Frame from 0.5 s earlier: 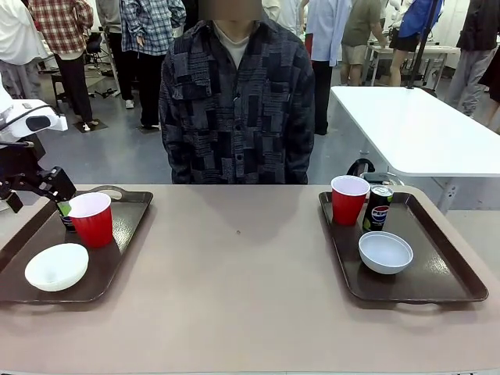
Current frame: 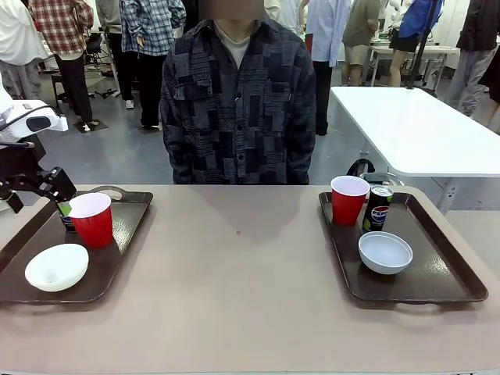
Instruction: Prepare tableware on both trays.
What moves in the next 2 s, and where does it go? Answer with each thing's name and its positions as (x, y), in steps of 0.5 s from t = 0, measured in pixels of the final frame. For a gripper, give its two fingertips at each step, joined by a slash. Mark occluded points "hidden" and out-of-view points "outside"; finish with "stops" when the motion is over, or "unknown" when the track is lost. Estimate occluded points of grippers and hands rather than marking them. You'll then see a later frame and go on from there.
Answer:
robot's left gripper: (67, 213)/(24, 210) (62, 180)/(43, 198) (2, 166)/outside outside outside

